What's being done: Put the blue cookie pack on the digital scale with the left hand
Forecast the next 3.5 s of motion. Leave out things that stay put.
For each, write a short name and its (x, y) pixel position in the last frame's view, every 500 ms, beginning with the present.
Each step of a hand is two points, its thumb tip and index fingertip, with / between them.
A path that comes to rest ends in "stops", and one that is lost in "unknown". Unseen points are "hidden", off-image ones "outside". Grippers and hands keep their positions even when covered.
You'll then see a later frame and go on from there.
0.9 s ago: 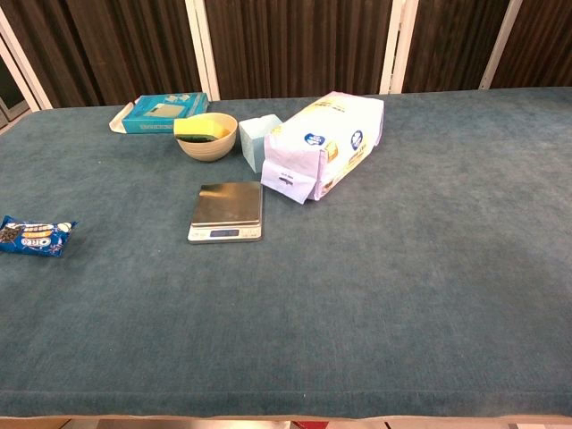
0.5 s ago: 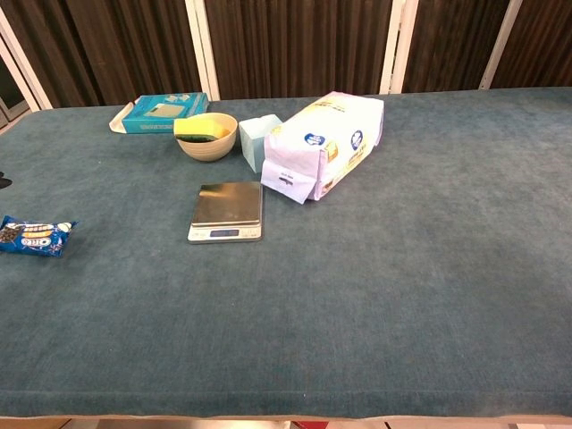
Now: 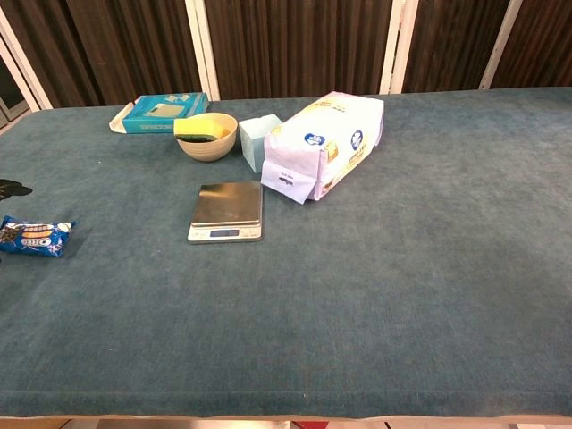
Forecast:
blue Oreo cookie pack: (34, 238) (34, 238) (49, 218) (127, 171) (220, 166) (223, 184) (224, 194) (224, 194)
left robot hand: (1, 260)/(32, 190) (17, 256)/(44, 214) (40, 232)/(55, 209) (122, 187)/(131, 160) (213, 180)/(220, 152) (216, 185)/(224, 154) (191, 186)/(204, 146) (152, 181)/(171, 131)

